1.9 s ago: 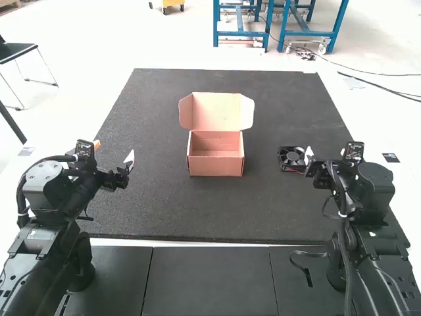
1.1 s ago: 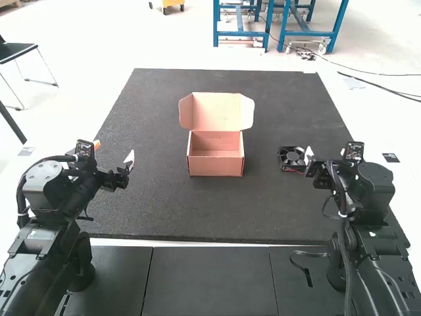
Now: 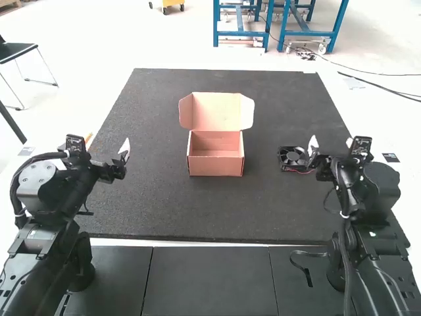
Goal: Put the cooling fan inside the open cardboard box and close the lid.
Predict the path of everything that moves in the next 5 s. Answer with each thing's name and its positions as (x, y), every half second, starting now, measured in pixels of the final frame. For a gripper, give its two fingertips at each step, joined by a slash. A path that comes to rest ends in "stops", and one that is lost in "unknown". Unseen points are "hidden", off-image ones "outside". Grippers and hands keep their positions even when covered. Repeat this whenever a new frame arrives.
robot's left gripper: (94, 139)/(126, 143) (83, 123)/(118, 125) (88, 103)/(121, 104) (110, 101)/(139, 101) (128, 102)/(157, 105) (128, 100)/(158, 102) (129, 100)/(159, 102) (129, 101)/(159, 103) (129, 101)/(159, 103) (130, 98)/(159, 100) (130, 97)/(160, 99)
robot's right gripper: (314, 142)/(347, 144) (321, 125)/(356, 128) (326, 87)/(361, 90) (325, 88)/(360, 90) (322, 114)/(352, 119) (320, 134)/(348, 137) (312, 144)/(338, 143) (308, 148)/(333, 148) (307, 151)/(331, 151) (305, 157)/(329, 158) (304, 158)/(328, 159)

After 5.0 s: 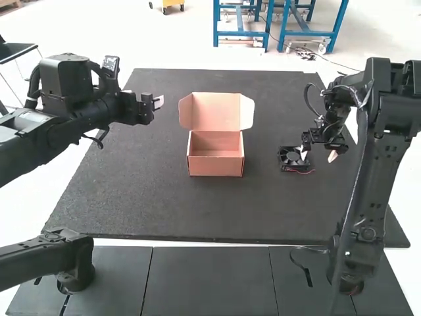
black cooling fan: (293, 159) (293, 159) (295, 159) (296, 156) (295, 148) (294, 140) (293, 119) (291, 95) (250, 108) (226, 117) (217, 123)
robot's left gripper: (130, 97)/(160, 99) (130, 96)/(159, 98) (130, 96)/(160, 98) (130, 97)/(159, 99) (132, 120)/(161, 123) (131, 128)/(160, 134) (131, 128)/(160, 135) (131, 132)/(159, 139) (131, 131)/(160, 138) stops
robot's right gripper: (304, 158)/(328, 159) (304, 156)/(327, 157) (308, 158)/(322, 159) (309, 159)/(311, 159) (308, 157)/(308, 157) (306, 141)/(306, 141) (312, 108)/(312, 108) (308, 97)/(308, 97) (267, 109)/(267, 109) (248, 119)/(248, 119) (227, 125)/(227, 125)

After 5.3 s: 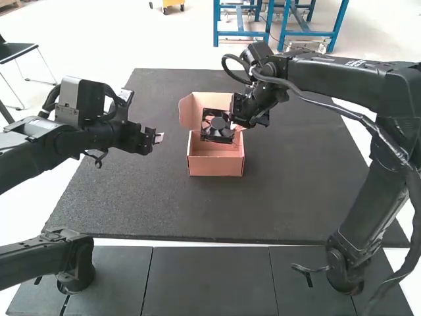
black cooling fan: (218, 126) (223, 132) (214, 134) (213, 131) (217, 133) (217, 139) (217, 144) (218, 150) (220, 155) stops
robot's left gripper: (131, 129)/(160, 136) (133, 131)/(161, 138) (133, 131)/(161, 138) (134, 137)/(161, 144) (135, 137)/(162, 144) (137, 140)/(163, 148) (137, 140)/(163, 148) (137, 140)/(164, 147) (138, 132)/(165, 138) (132, 132)/(161, 136) (132, 115)/(161, 117)
robot's right gripper: (234, 127)/(234, 127) (238, 132)/(238, 132) (225, 134)/(225, 134) (226, 128)/(226, 128) (232, 134)/(232, 134) (231, 137)/(231, 137) (230, 138)/(230, 138) (230, 147)/(230, 147) (222, 142)/(237, 143) (221, 119)/(235, 118) (242, 105)/(257, 103)

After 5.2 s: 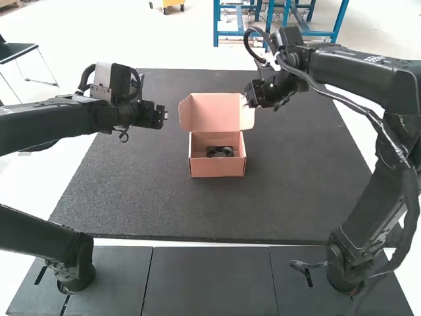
robot's left gripper: (134, 112)/(163, 114) (137, 109)/(165, 111) (140, 111)/(168, 112) (144, 112)/(172, 113) (146, 109)/(173, 110) (154, 109)/(181, 110) (158, 110)/(184, 112) (158, 110)/(184, 112) (158, 111)/(184, 112) (159, 114)/(185, 115) (164, 118)/(189, 120)
robot's right gripper: (243, 105)/(258, 103) (244, 110)/(259, 108) (245, 105)/(260, 103) (247, 108)/(262, 106) (248, 111)/(262, 109) (248, 109)/(261, 108) (251, 104)/(251, 104) (249, 106)/(249, 106) (242, 109)/(242, 109) (241, 112)/(241, 112) (241, 115)/(241, 115)

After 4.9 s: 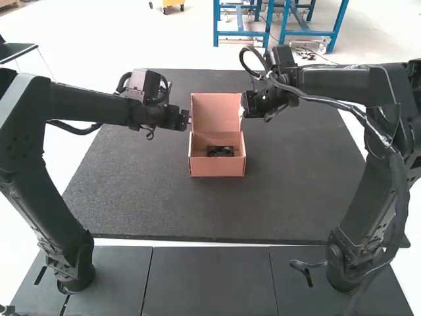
pinkish cardboard box with hinged lid: (217, 136) (217, 137) (217, 138) (217, 141) (217, 142) (217, 144) (217, 145) (217, 145) (217, 145) (217, 145) (217, 150)
robot's left gripper: (163, 117)/(189, 120) (164, 120)/(189, 123) (163, 126)/(188, 129) (161, 126)/(186, 129) (157, 129)/(183, 133) (143, 116)/(170, 119) (144, 101)/(172, 103) (158, 94)/(185, 97) (163, 95)/(189, 98) (167, 108)/(192, 112) (169, 116)/(194, 120)
robot's right gripper: (241, 114)/(241, 114) (241, 120)/(241, 120) (240, 129)/(240, 129) (241, 134)/(241, 134) (244, 138)/(244, 138) (245, 145)/(247, 144) (237, 143)/(257, 139) (243, 122)/(265, 118) (249, 113)/(272, 110) (245, 114)/(269, 111) (245, 113)/(269, 111)

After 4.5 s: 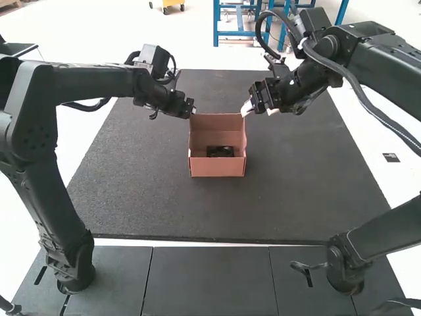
pinkish cardboard box with hinged lid: (217, 145) (217, 150) (217, 154) stops
robot's left gripper: (167, 108)/(192, 112) (169, 116)/(194, 120) (179, 123)/(203, 129) (179, 128)/(203, 134) (179, 140)/(202, 147) (167, 99)/(193, 100) (134, 96)/(161, 95) (112, 112)/(142, 111) (99, 122)/(131, 125) (95, 132)/(127, 136) (101, 146)/(132, 149)
robot's right gripper: (245, 114)/(269, 111) (245, 113)/(269, 111) (256, 120)/(280, 119) (257, 120)/(282, 119) (258, 121)/(282, 120) (254, 110)/(278, 109) (264, 89)/(289, 90) (306, 98)/(335, 102) (302, 131)/(331, 131) (304, 140)/(335, 139) (305, 145)/(336, 146)

